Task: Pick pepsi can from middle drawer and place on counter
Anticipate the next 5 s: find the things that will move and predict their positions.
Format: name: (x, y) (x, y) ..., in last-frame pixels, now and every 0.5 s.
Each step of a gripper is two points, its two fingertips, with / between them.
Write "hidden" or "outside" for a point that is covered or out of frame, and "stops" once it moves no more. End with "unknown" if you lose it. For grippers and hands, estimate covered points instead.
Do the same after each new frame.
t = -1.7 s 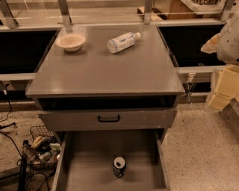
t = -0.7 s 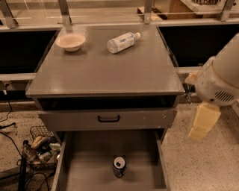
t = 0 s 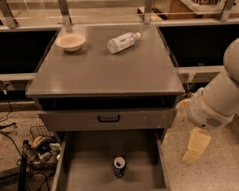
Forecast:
robot gripper: (176, 107)/(184, 163) (174, 108)/(184, 162) (172, 112)/(189, 161) (171, 113)/(192, 161) (171, 113)/(193, 161) (167, 126)/(187, 171) (165, 133)/(183, 177) (163, 134)/(178, 177) (164, 128)/(171, 170) (163, 132)/(169, 173) (158, 143)/(162, 181)

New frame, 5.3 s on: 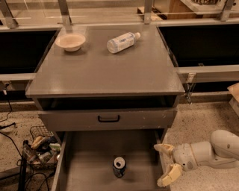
robot gripper: (155, 147)/(159, 184) (154, 145)/(156, 181) (151, 139)/(149, 172) (149, 141)/(148, 173) (148, 144)/(146, 174) (146, 145)/(144, 174) (144, 143)/(141, 170) (141, 142)/(139, 170) (136, 141)/(135, 170) (133, 141)/(132, 170) (131, 141)/(131, 171)

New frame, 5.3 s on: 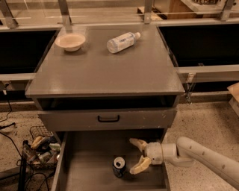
robot gripper: (130, 140)/(131, 172) (131, 141)/(130, 172) (133, 140)/(128, 171) (133, 140)/(128, 172) (133, 141)/(128, 172) (132, 141)/(126, 173) (132, 141)/(124, 173) (131, 142)/(123, 174) (129, 143)/(122, 175) (128, 144)/(121, 176) (127, 146)/(120, 179)

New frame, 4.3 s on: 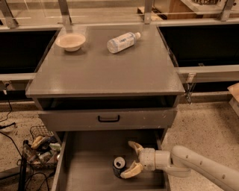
robot gripper: (129, 143)/(121, 175) (127, 145)/(120, 178) (126, 146)/(119, 180) (126, 146)/(117, 180) (124, 146)/(116, 181) (123, 147)/(115, 181) (121, 148)/(114, 182) (119, 149)/(113, 182) (118, 151)/(112, 180) (114, 157)/(111, 172) (114, 158)/(111, 170)

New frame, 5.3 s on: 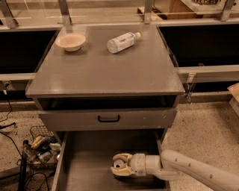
blue pepsi can: (119, 168) (120, 167) (121, 162) (125, 153) (126, 150) (131, 145) (137, 136) (139, 131) (143, 118) (148, 104) (147, 91)
robot gripper: (114, 158)/(111, 169) (114, 156)/(112, 166) (115, 151)/(113, 162) (118, 142)/(116, 153) (119, 139)/(116, 150) (123, 133)/(120, 145) (129, 123)/(126, 137) (130, 118)/(127, 132) (134, 105)/(131, 119) (139, 91)/(134, 105) (137, 78)/(133, 92)

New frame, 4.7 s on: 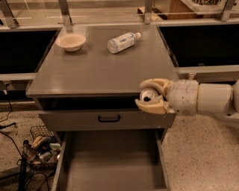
blue pepsi can: (149, 100) (145, 87) (141, 74) (136, 65) (131, 65) (128, 66) (125, 68) (123, 69) (120, 69) (123, 68) (128, 65)
robot gripper: (140, 86)/(136, 101) (136, 73)/(131, 87) (131, 60)/(127, 74) (126, 51)/(123, 64) (122, 52)/(119, 63) (118, 52)/(116, 63) (115, 54)/(114, 65) (113, 55)/(111, 66) (109, 56)/(108, 66) (111, 55)/(110, 65) (116, 51)/(113, 62)

